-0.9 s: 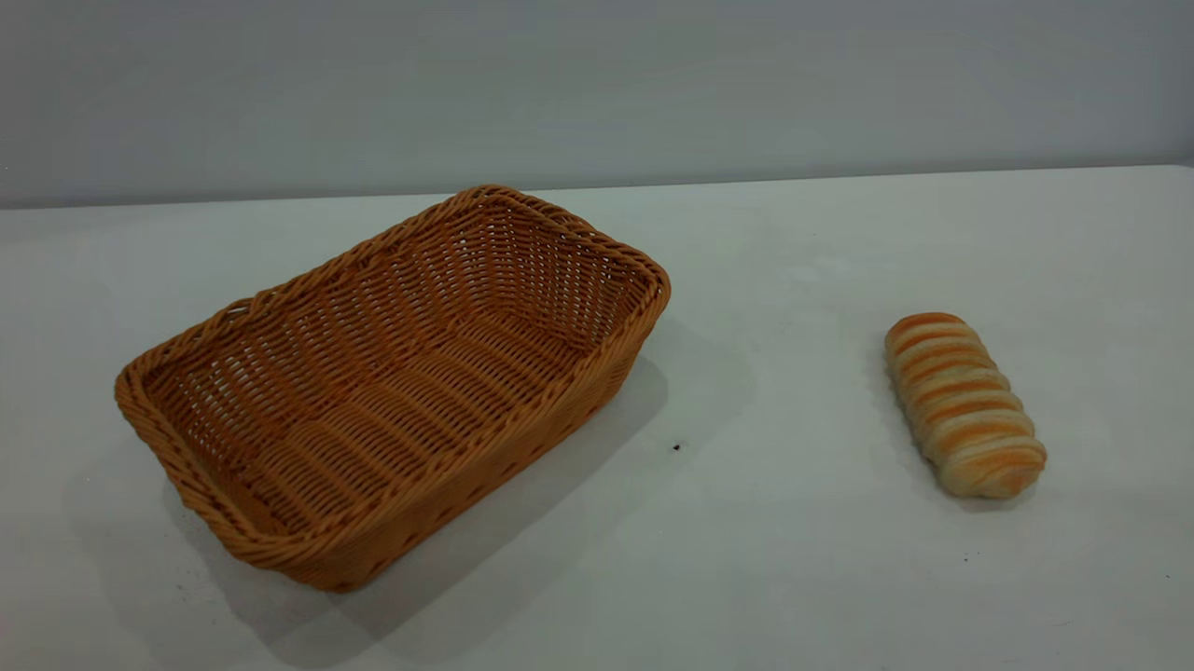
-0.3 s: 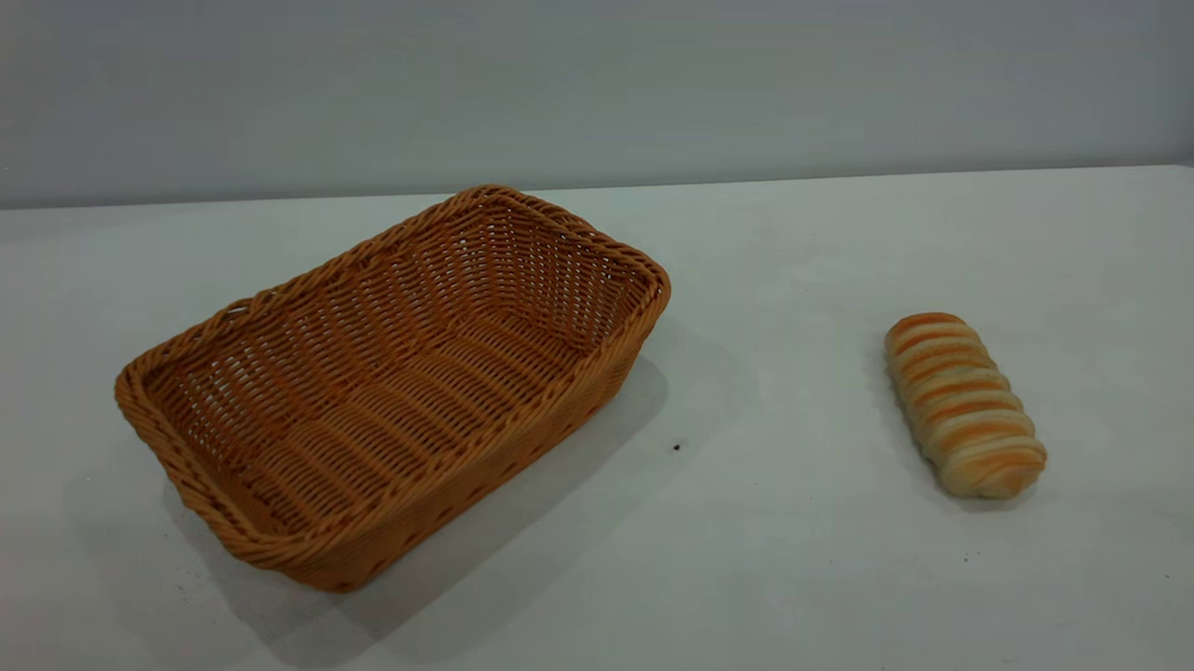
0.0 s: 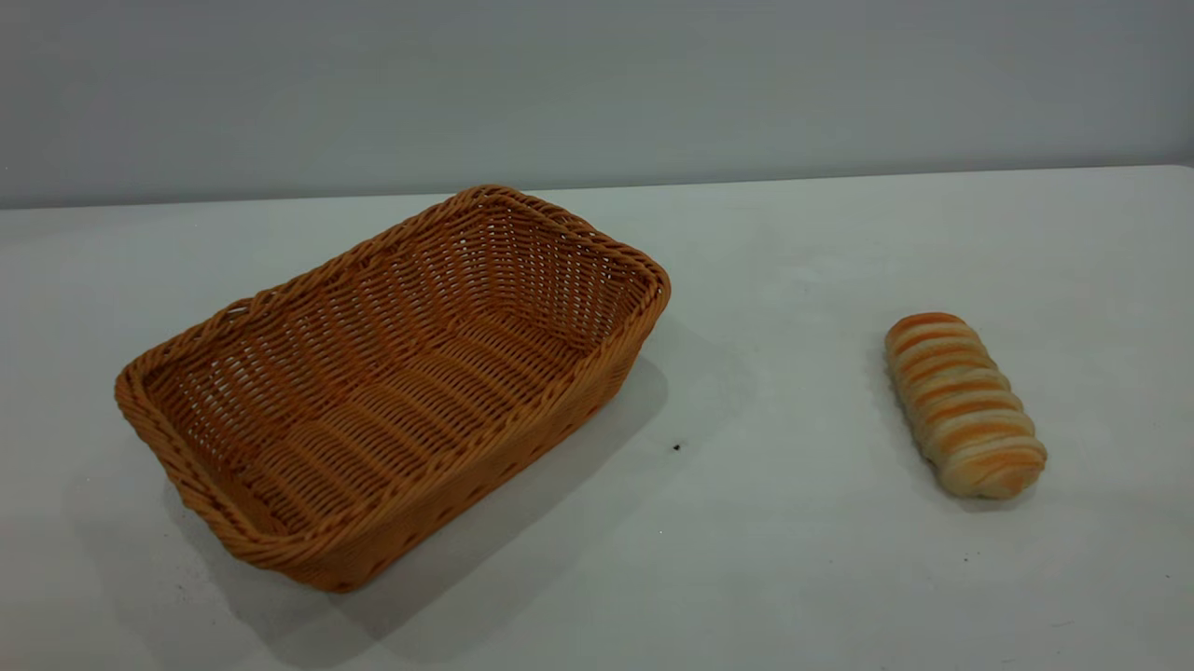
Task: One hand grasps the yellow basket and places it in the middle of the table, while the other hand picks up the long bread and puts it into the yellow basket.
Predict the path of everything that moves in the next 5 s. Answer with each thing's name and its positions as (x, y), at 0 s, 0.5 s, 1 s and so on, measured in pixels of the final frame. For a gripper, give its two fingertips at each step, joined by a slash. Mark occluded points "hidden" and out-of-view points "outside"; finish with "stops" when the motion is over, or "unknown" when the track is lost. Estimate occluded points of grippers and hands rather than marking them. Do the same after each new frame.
woven yellow-brown basket: (394, 384) (394, 384) (394, 384) (394, 384) (394, 384) (406, 378) (450, 352) (530, 331) (563, 361) stops
long striped bread: (965, 406) (965, 406) (965, 406) (965, 406) (965, 406) (965, 406) (965, 406) (965, 406) (965, 406) (973, 385) (916, 284)
robot's left gripper: outside outside outside outside (107, 457)/(208, 402) (204, 523)/(289, 468) (254, 491)/(268, 481) (329, 367)/(342, 364) (375, 391)/(389, 388) (318, 359)/(400, 343) (159, 63)/(245, 52)
robot's right gripper: outside outside outside (1121, 36)/outside (799, 145)/(867, 144) (799, 146)/(868, 144) (817, 150)/(887, 155) (1023, 211)/(1098, 216) (972, 344)/(1039, 346) (966, 410)/(983, 410) (974, 223)/(981, 223)

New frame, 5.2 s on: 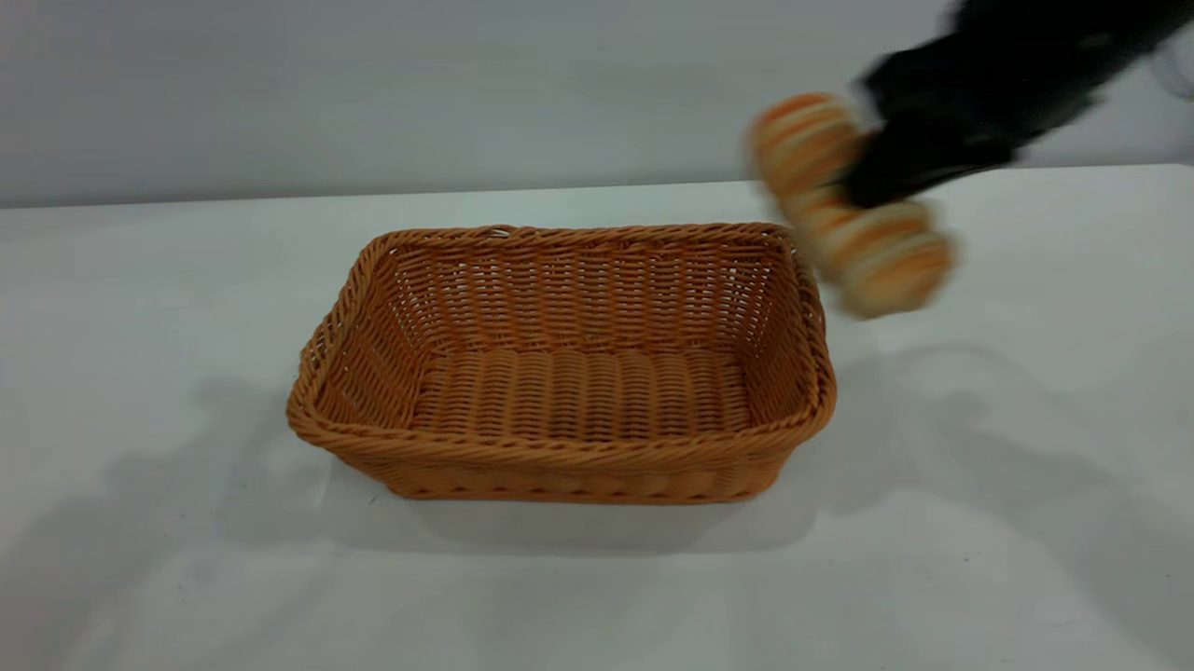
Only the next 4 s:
long striped bread: (851, 205) (650, 350) (668, 365) stops
robot's right gripper: (853, 200)/(859, 199) (616, 331)/(658, 318) (894, 87)/(951, 80) outside outside outside outside outside outside

